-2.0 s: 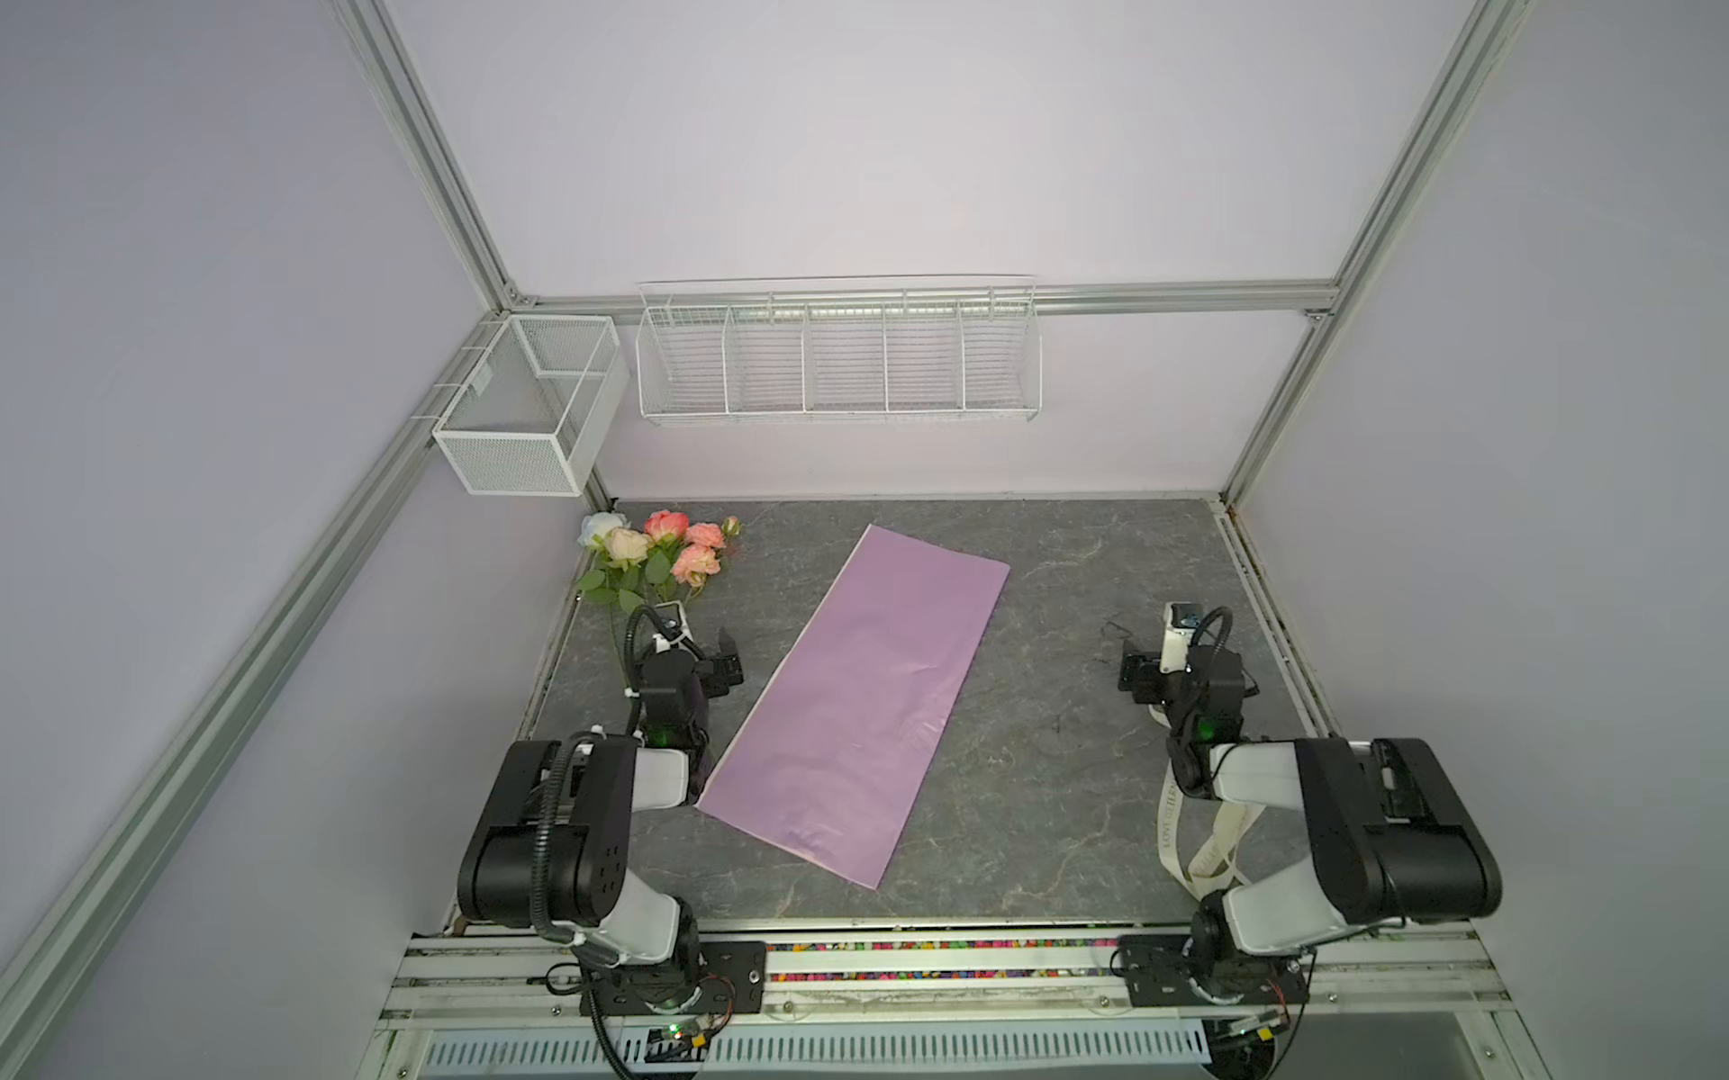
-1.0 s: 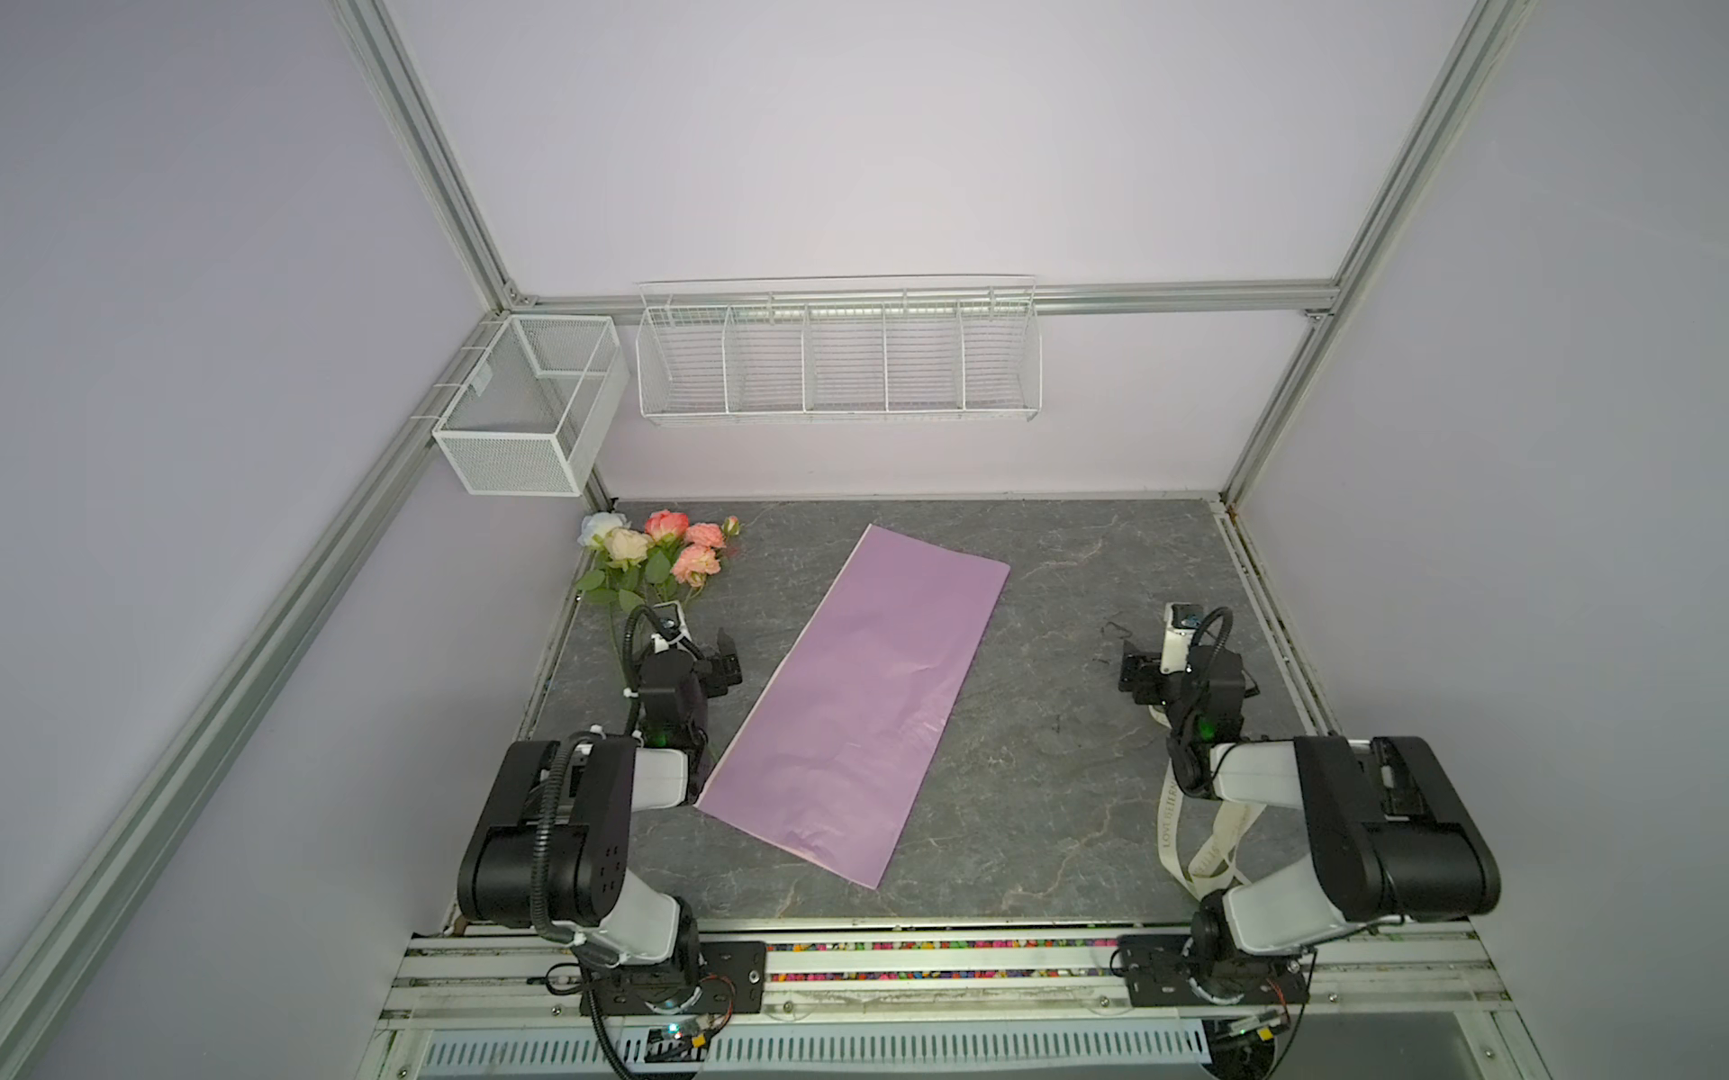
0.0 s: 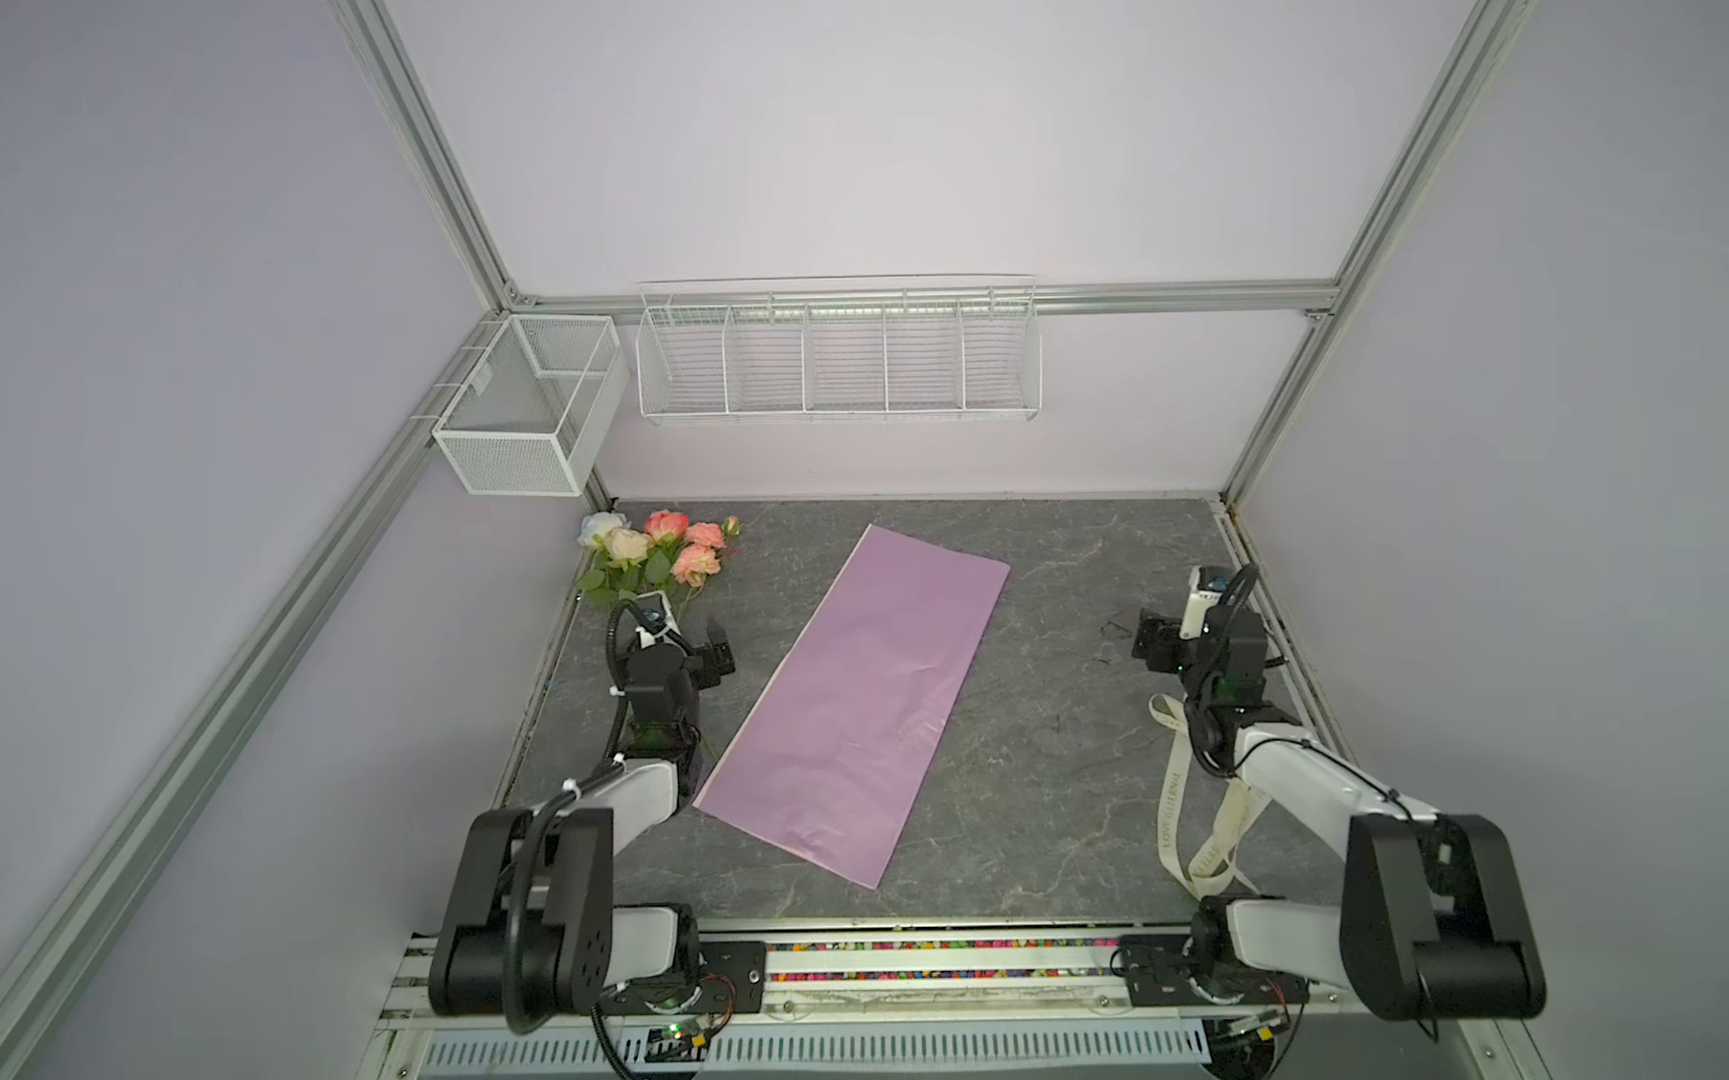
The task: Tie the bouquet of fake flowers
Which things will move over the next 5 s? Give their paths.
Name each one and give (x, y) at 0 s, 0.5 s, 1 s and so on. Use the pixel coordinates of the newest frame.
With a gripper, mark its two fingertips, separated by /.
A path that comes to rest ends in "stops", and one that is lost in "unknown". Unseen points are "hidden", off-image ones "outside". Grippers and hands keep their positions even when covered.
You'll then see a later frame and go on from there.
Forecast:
purple and pink wrapping paper: (856, 705) (856, 705) (856, 705) (856, 705) (856, 705) (850, 701) (859, 703) (916, 709) (930, 704) stops
left gripper: (675, 626)/(716, 621) (714, 644)/(745, 648) (741, 664)/(768, 675) (760, 676)/(785, 691) (774, 684)/(798, 702) (783, 690)/(807, 707) (781, 690)/(804, 704) (778, 691)/(802, 704) (808, 708)/(834, 725) (847, 729)/(873, 751) (864, 750)/(889, 774)
right gripper: (1140, 618)/(1178, 616) (1024, 665)/(1058, 648) (950, 696)/(978, 673) (927, 697)/(951, 672) (932, 685)/(955, 664) (928, 676)/(946, 661) (936, 663)/(949, 653) (984, 652)/(993, 644) (1011, 662)/(1024, 648) (1028, 677)/(1047, 654) (1037, 728)/(1054, 705)

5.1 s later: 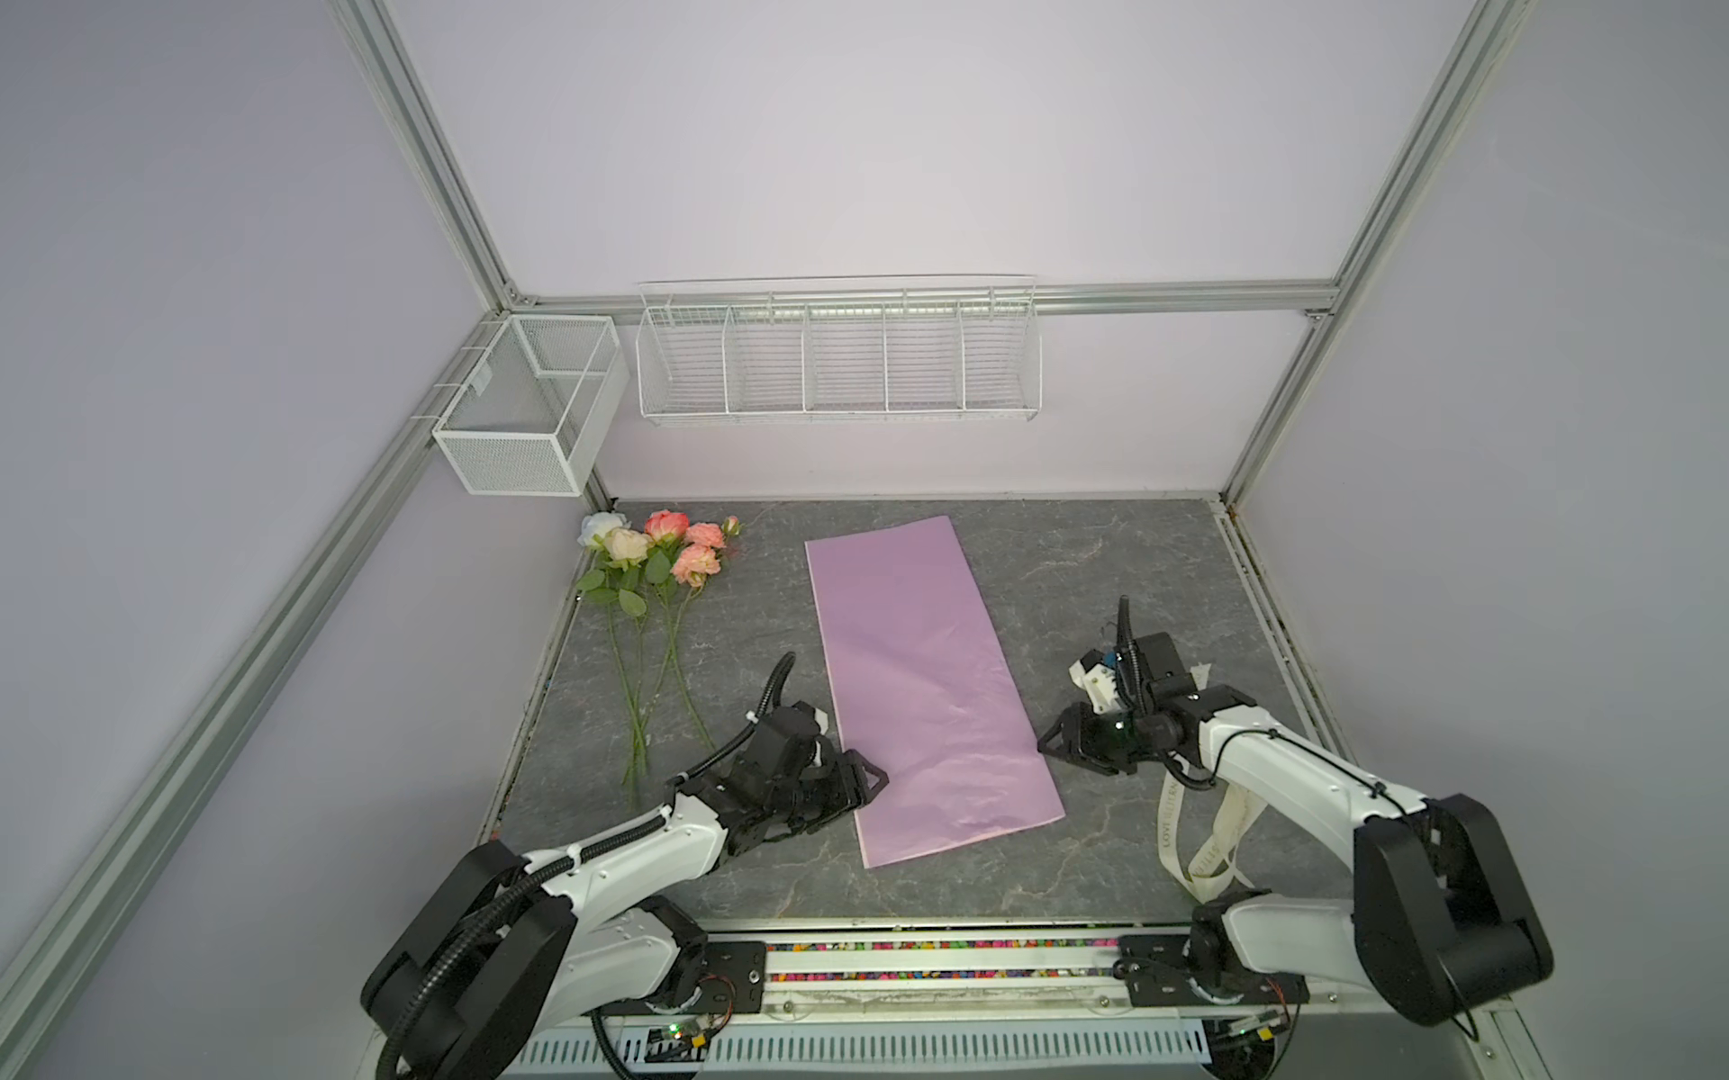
left gripper: (864, 756)/(889, 780) (867, 756)/(889, 780) (873, 752)/(895, 774) (861, 760)/(881, 779) (863, 775)/(880, 794) (867, 780)/(883, 799) (869, 780)/(885, 798) (879, 771)/(892, 786) (895, 747)/(903, 758) (902, 734)/(907, 745) (898, 726)/(904, 737)
right gripper: (1037, 748)/(1054, 726) (1027, 756)/(1037, 742) (1027, 763)/(1037, 752) (1027, 764)/(1037, 753) (1027, 764)/(1037, 753) (1027, 764)/(1037, 753) (1027, 764)/(1037, 753) (1024, 758)/(1036, 744) (1008, 743)/(1025, 719) (943, 815)/(958, 797) (911, 754)/(919, 741)

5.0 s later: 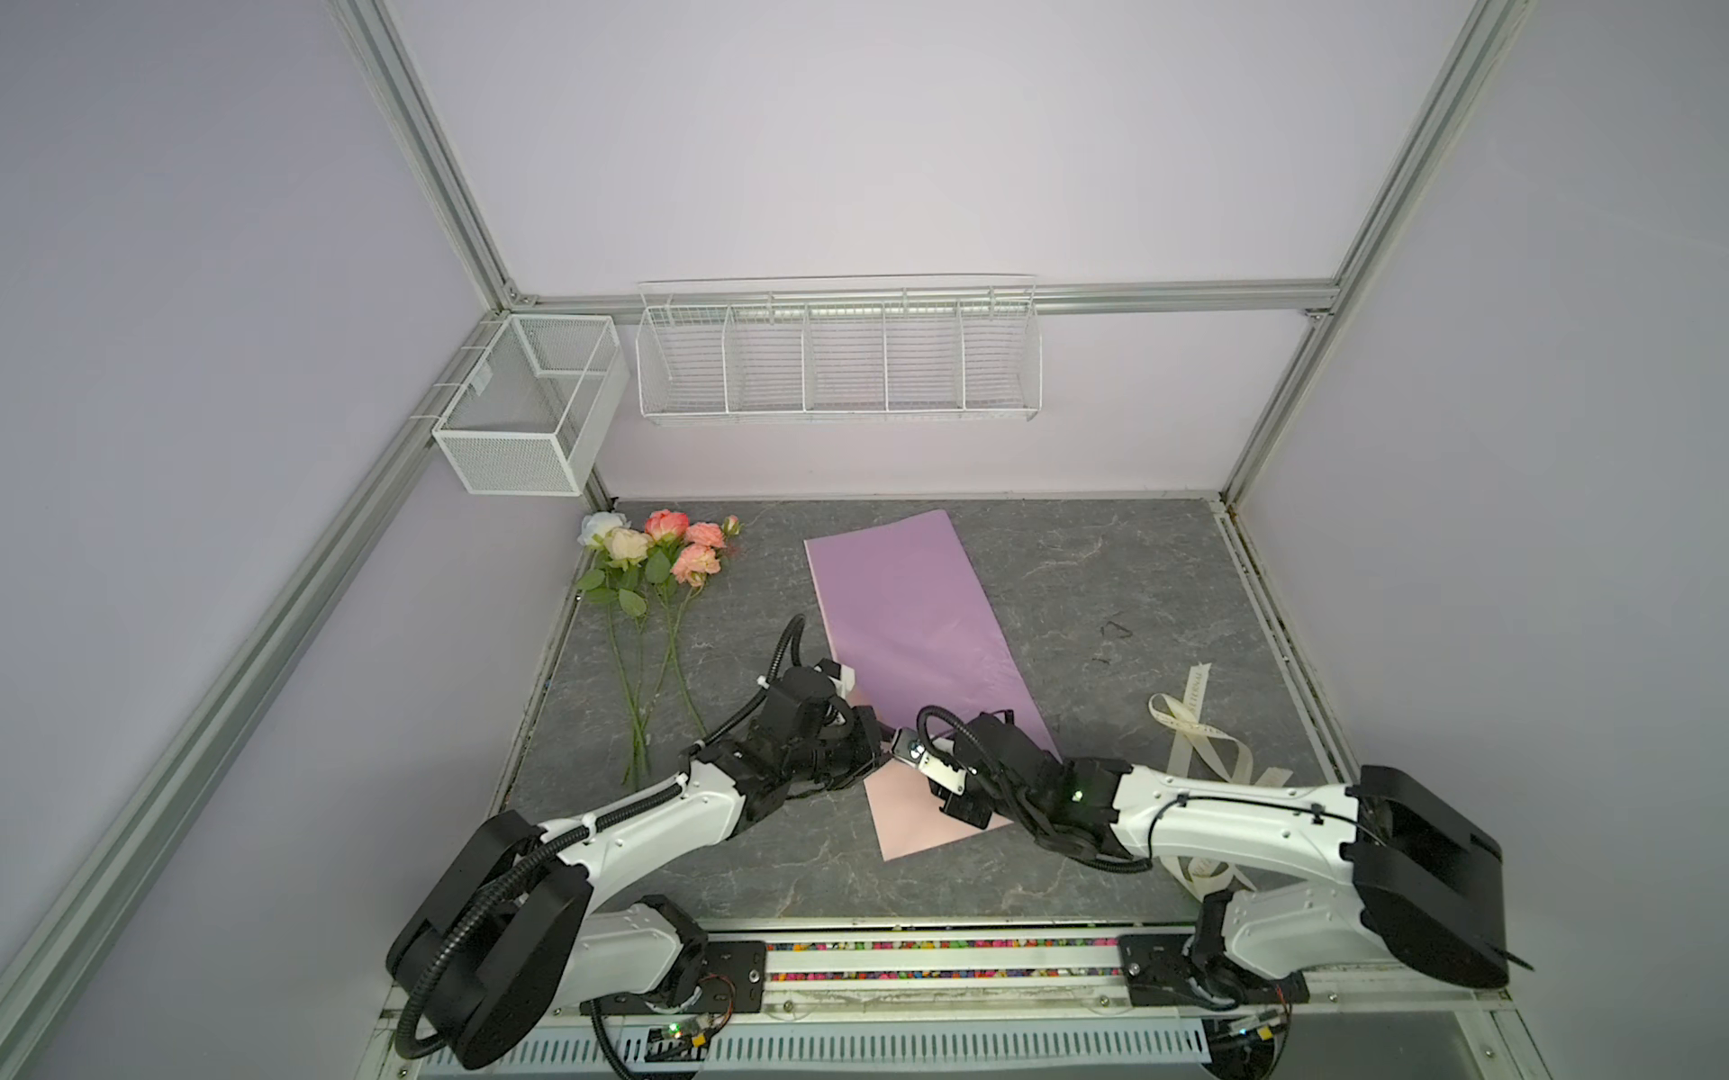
purple and pink wrapping paper: (932, 688) (934, 687) (951, 675) (986, 653) (1002, 648) (975, 637) (943, 633) (933, 644) (931, 654) stops
left gripper: (900, 729)/(905, 740) (888, 686)/(900, 704) (909, 672)/(916, 693) (927, 697)/(932, 719) (940, 726)/(943, 748) (959, 769)/(959, 794) (925, 748)/(922, 776) (894, 744)/(893, 774) (875, 748)/(875, 778) (875, 748)/(875, 778) (860, 742)/(862, 772)
right gripper: (908, 759)/(916, 745) (962, 700)/(970, 692) (1057, 679)/(1066, 672) (1133, 668)/(1144, 661) (1164, 686)/(1175, 675) (1164, 645)/(1175, 634) (1129, 619)/(1140, 609) (1120, 629)/(1131, 618) (1120, 638)/(1133, 625) (1131, 628)/(1149, 603) (1094, 674)/(1117, 645)

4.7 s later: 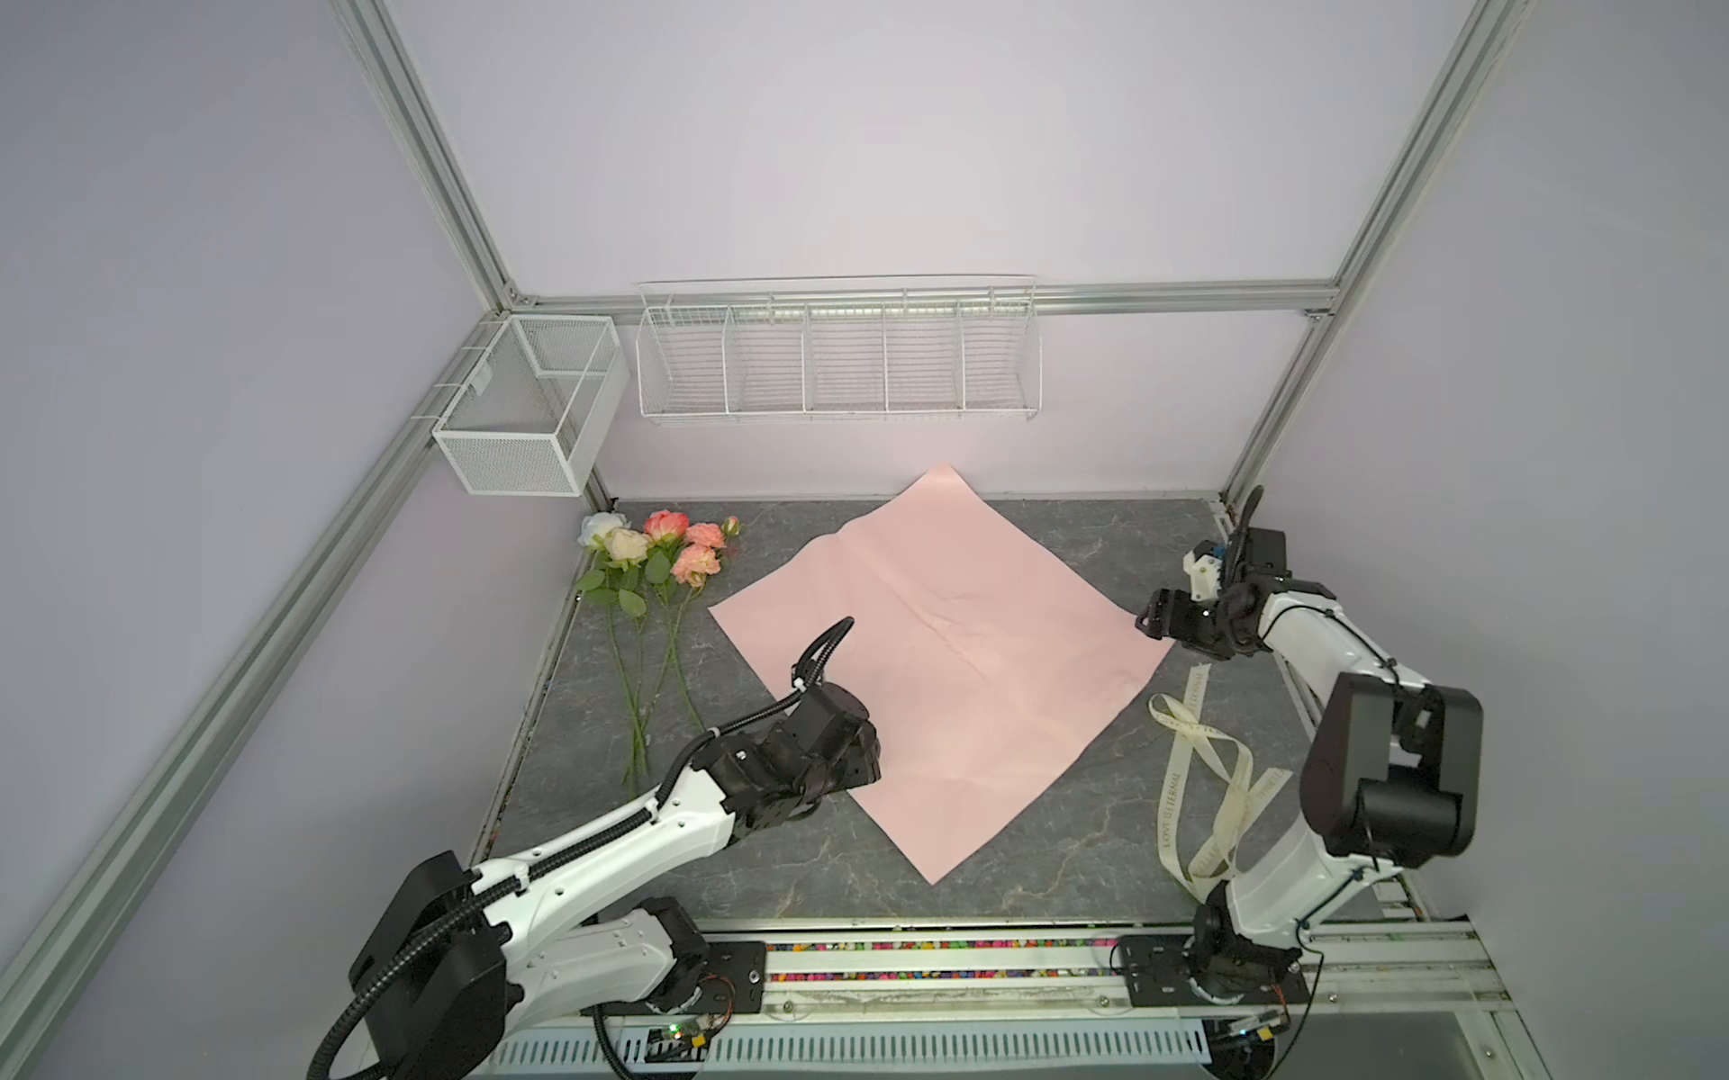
left gripper: (875, 748)/(875, 778) (850, 737)/(853, 769) (829, 729)/(835, 761) (829, 734)/(833, 766) (829, 736)/(832, 769) (829, 734)/(834, 766) (820, 720)/(825, 751) (754, 676)/(764, 702) (675, 628)/(692, 648) (675, 634)/(695, 646) (693, 639)/(713, 645)
right gripper: (1135, 624)/(1156, 594) (1067, 708)/(1090, 680) (1013, 783)/(1037, 756) (1000, 799)/(1024, 778) (995, 802)/(1014, 788) (1009, 813)/(1023, 801) (1015, 814)/(1032, 796) (1008, 780)/(1026, 756) (994, 737)/(1010, 709) (952, 720)/(970, 692) (929, 706)/(947, 676)

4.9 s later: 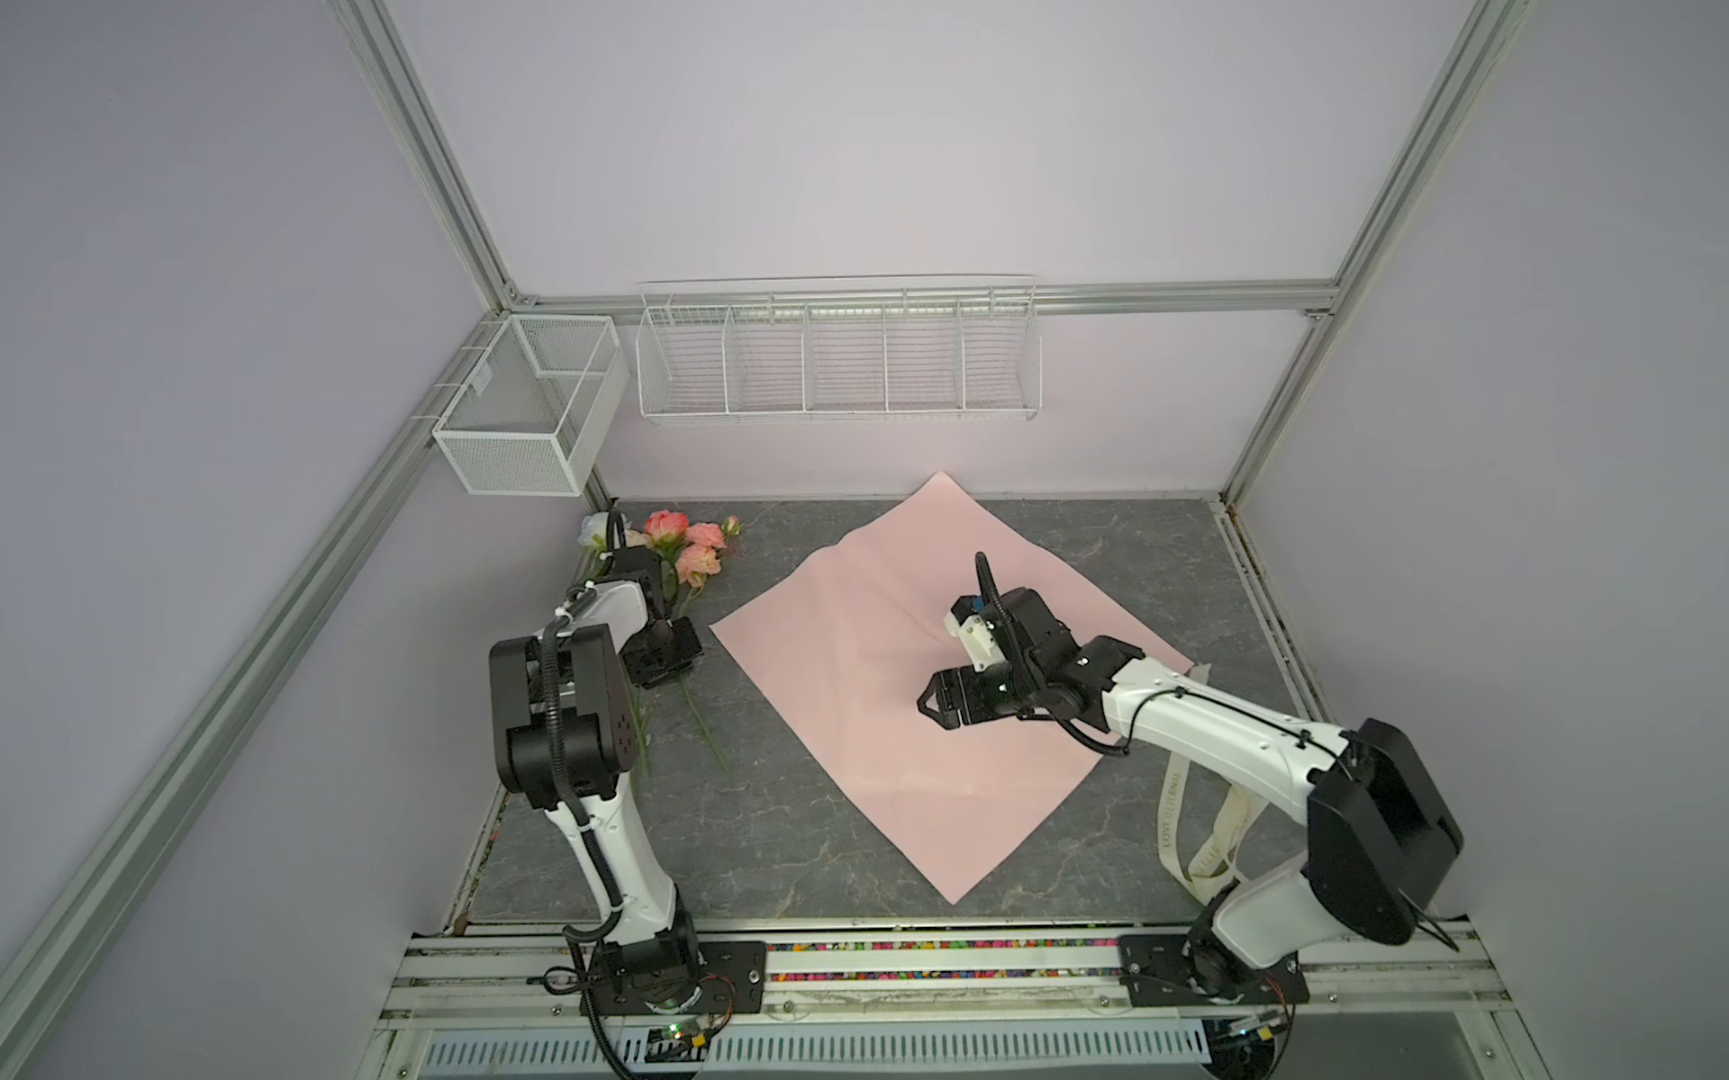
coral red rose: (673, 594) (763, 582) (854, 571) (928, 565) (935, 580) (924, 583) (912, 586) stops
left gripper: (675, 640)/(697, 645) (761, 637)/(778, 643) (847, 634)/(859, 641) (918, 634)/(926, 641) (927, 645)/(937, 645) (913, 651)/(924, 651) (895, 652)/(912, 651) (886, 646)/(913, 644) (844, 629)/(876, 627) (691, 622)/(720, 614) (666, 634)/(693, 626)
right gripper: (918, 707)/(937, 678) (970, 699)/(988, 670) (1021, 690)/(1038, 662) (1063, 685)/(1079, 658) (1070, 697)/(1086, 667) (1064, 697)/(1083, 667) (1061, 699)/(1080, 670) (1055, 698)/(1075, 669) (1034, 696)/(1056, 666) (968, 691)/(994, 661) (936, 690)/(960, 660)

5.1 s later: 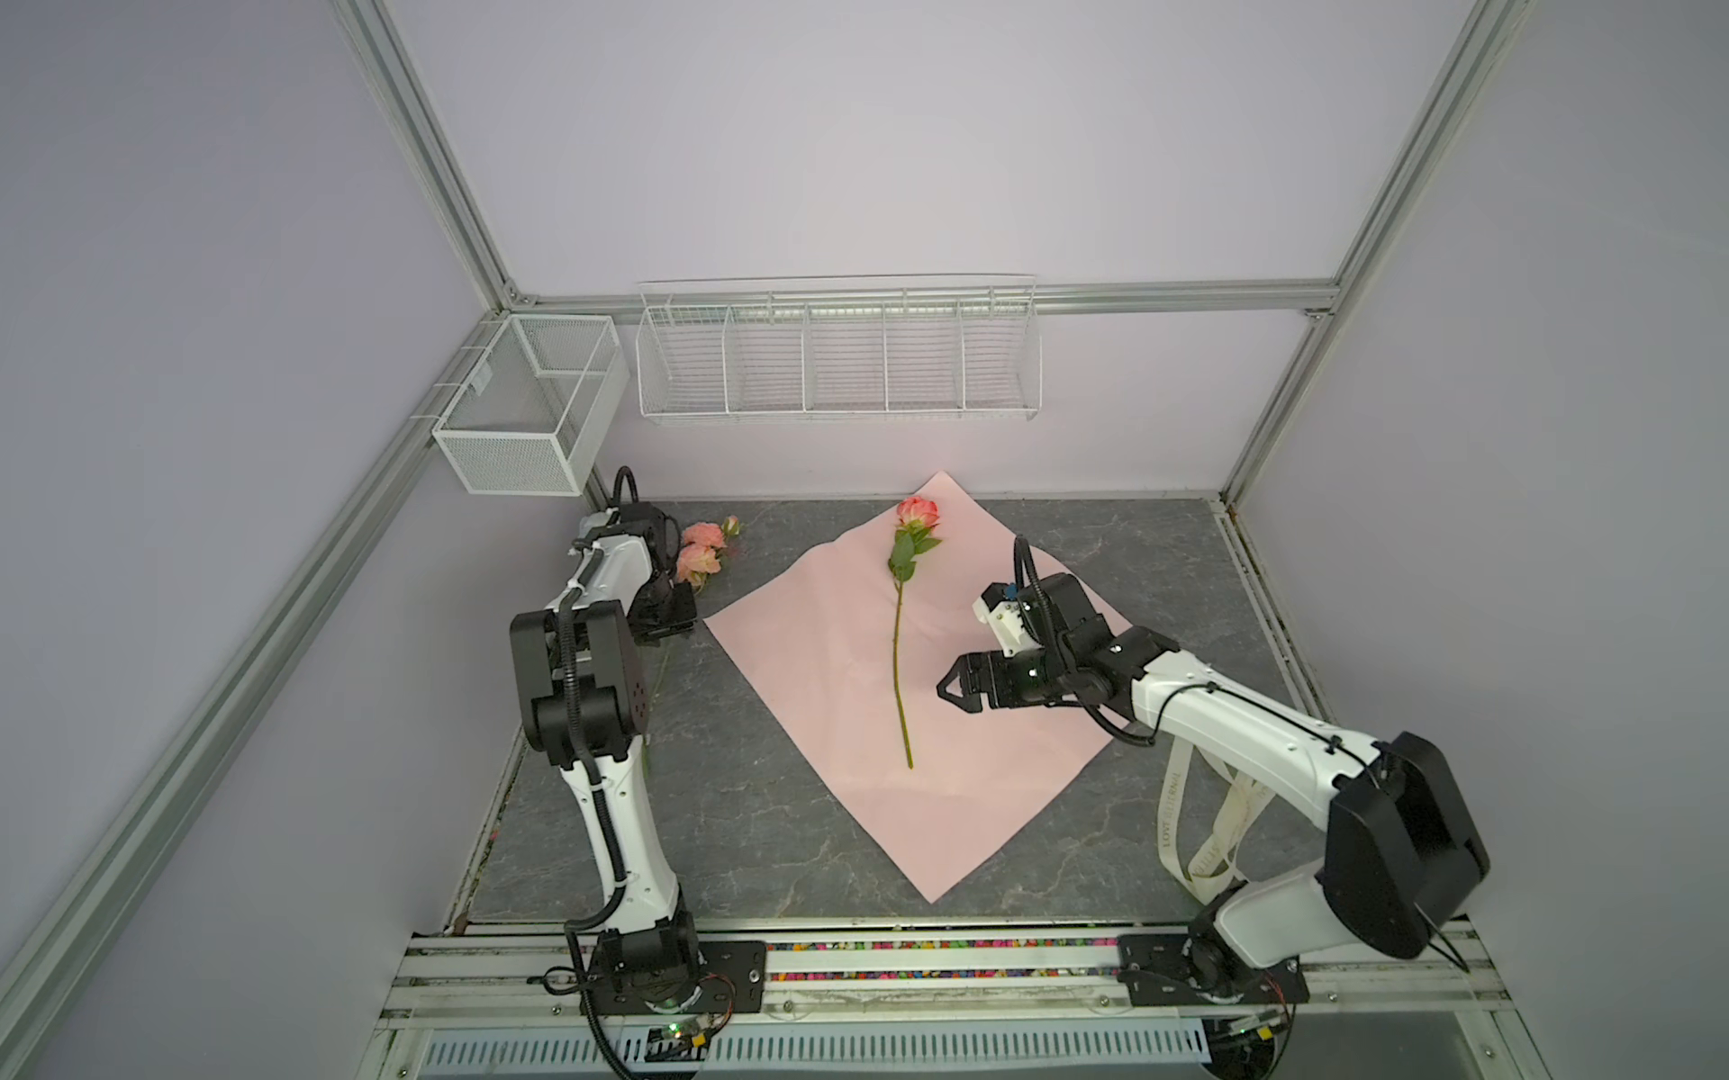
peach flower sprig: (689, 591) (692, 591) (692, 586) (721, 564) (817, 561) (912, 558) (971, 564) (975, 582) stops
left gripper: (665, 632)/(692, 624) (673, 632)/(692, 626) (681, 632)/(692, 629) (713, 618)/(724, 616) (810, 615)/(821, 612) (906, 612)/(917, 609) (966, 616)/(977, 614) (969, 631)/(982, 629) (961, 626)/(988, 623) (847, 591)/(876, 584) (689, 629)/(716, 623)
right gripper: (935, 688)/(959, 659) (935, 691)/(959, 659) (940, 686)/(964, 656) (962, 691)/(983, 661) (995, 695)/(1016, 666) (1028, 700)/(1048, 670) (1049, 702)/(1067, 673) (1051, 702)/(1067, 675) (1049, 702)/(1067, 675) (1020, 689)/(1050, 666) (953, 697)/(983, 671)

